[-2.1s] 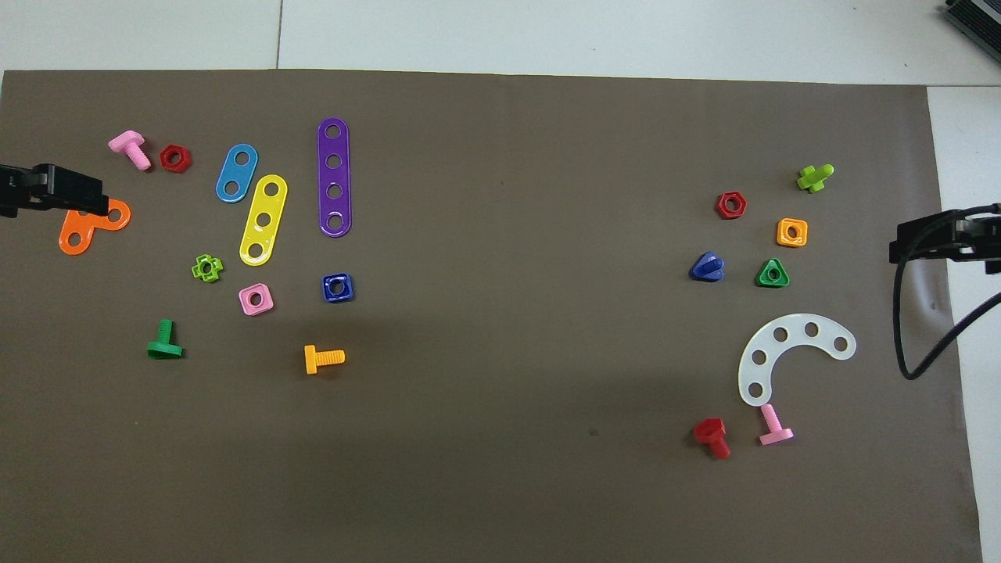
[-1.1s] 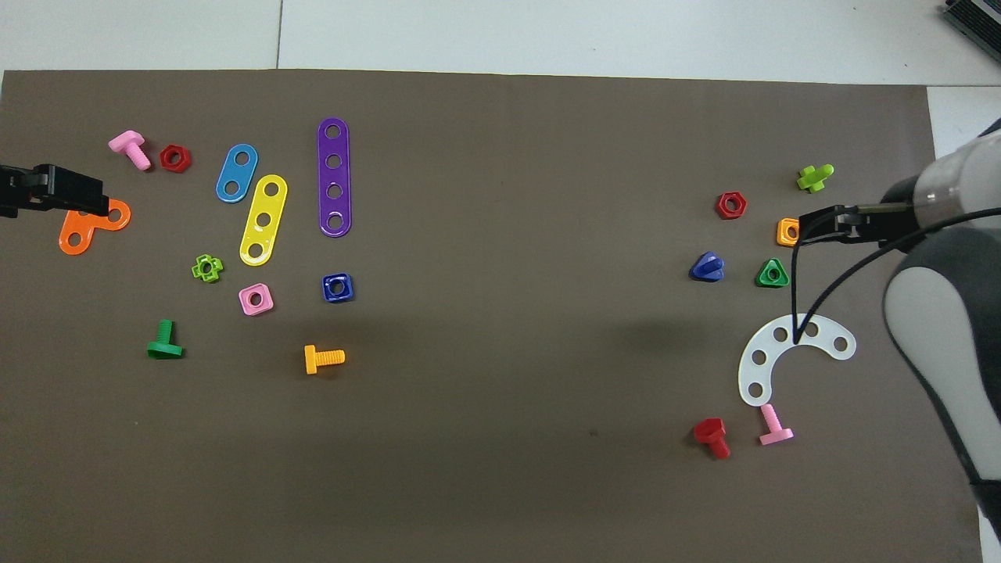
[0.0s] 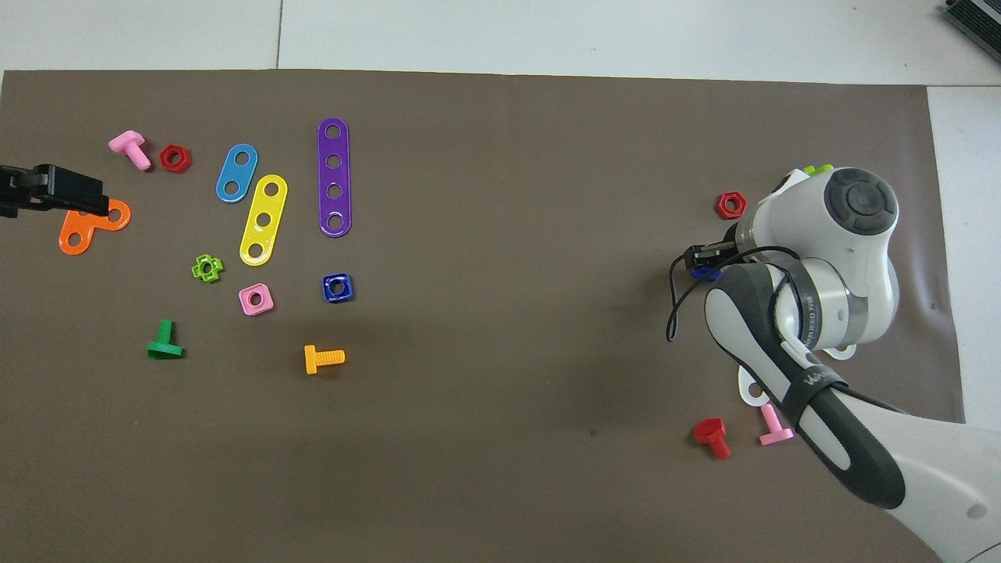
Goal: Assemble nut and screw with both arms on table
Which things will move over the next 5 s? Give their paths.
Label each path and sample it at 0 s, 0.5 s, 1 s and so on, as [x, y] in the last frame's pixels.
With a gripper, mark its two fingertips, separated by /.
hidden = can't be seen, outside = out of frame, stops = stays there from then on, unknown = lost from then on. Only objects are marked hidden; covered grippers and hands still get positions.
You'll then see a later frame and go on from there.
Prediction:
blue triangular-head screw: [707, 267] [707, 267] [707, 267] [707, 267] [710, 263] [714, 242] [657, 228] hidden hidden hidden [485, 288]
robot's left gripper: [96, 204]/[8, 205] [95, 204]/[8, 205] [95, 204]/[8, 205] [95, 204]/[8, 205] [96, 204]/[9, 205] [91, 204]/[4, 206] [91, 204]/[3, 206] [99, 218]/[14, 220] [161, 237]/[82, 237] [271, 235]/[206, 245] [339, 257]/[286, 268]
robot's right gripper: [734, 257]/[693, 261] [724, 261]/[698, 264] [723, 262]/[699, 265] [723, 264]/[699, 267] [716, 265]/[706, 266] [731, 237]/[719, 238] [637, 231]/[624, 229] [528, 267]/[517, 265] [502, 283]/[491, 280] [501, 288]/[470, 278] [602, 238]/[541, 218]

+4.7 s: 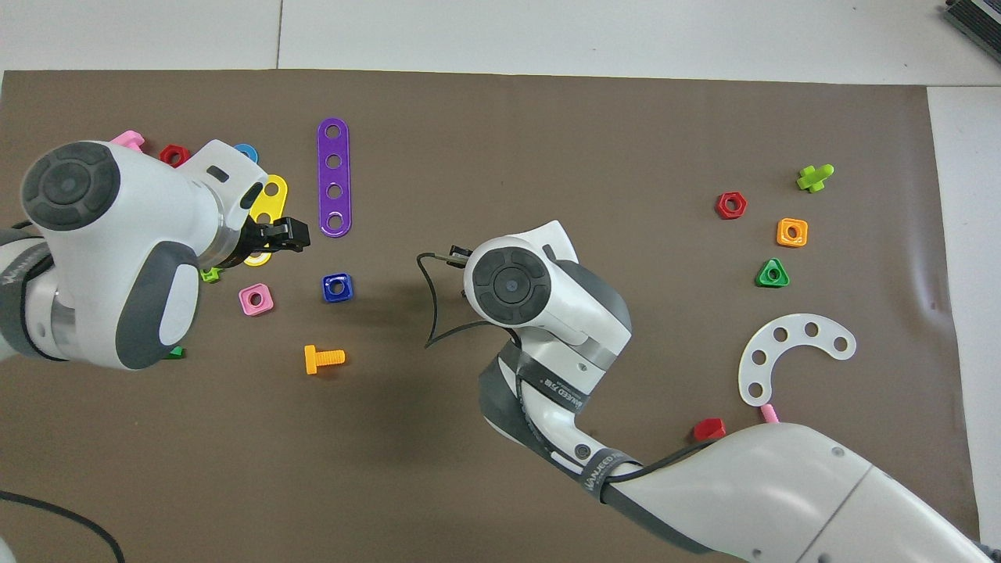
blue square nut: [338, 288] [338, 288] [338, 288] [347, 278] [356, 269] [386, 266] [443, 272] hidden hidden hidden hidden
robot's left gripper: [295, 241]/[236, 252] [356, 265]/[306, 275] [354, 278]/[311, 286] [345, 279]/[319, 283] [345, 265]/[318, 269] [403, 255]/[375, 260] [458, 266]/[430, 270] [483, 273]/[455, 277] [490, 280]/[462, 285] [493, 280]/[466, 285] [498, 272]/[471, 277]
robot's right gripper: [522, 274]/[474, 258] [666, 218]/[600, 199] [859, 220]/[781, 207] [987, 282]/[899, 273] [972, 287]/[884, 280] [961, 290]/[876, 279] stops

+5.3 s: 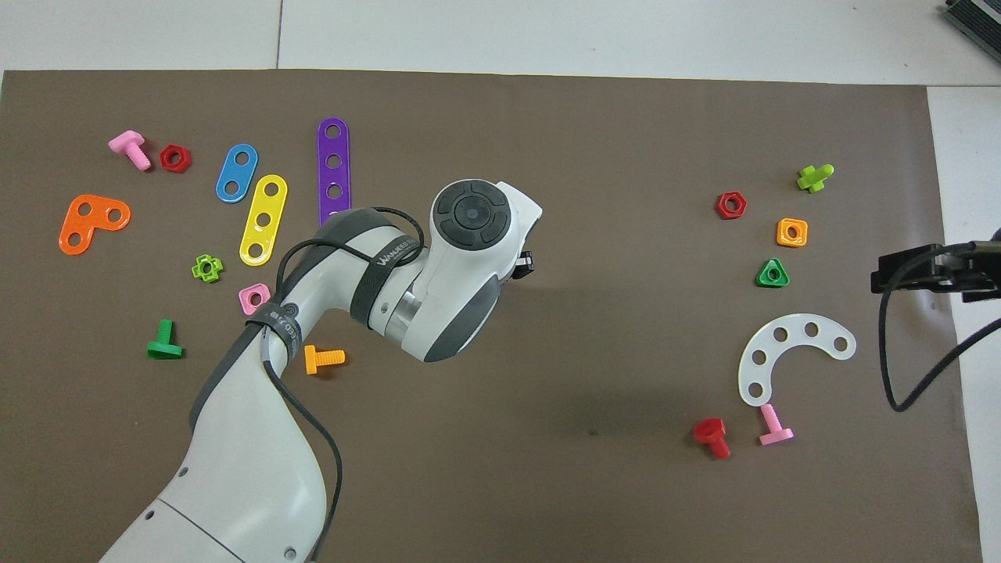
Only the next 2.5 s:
robot's left gripper: [497, 274]/[470, 279] [495, 277]/[468, 282] [500, 276]/[464, 282] [504, 266]/[453, 275] [370, 189]/[306, 204] [158, 207]/[74, 214]

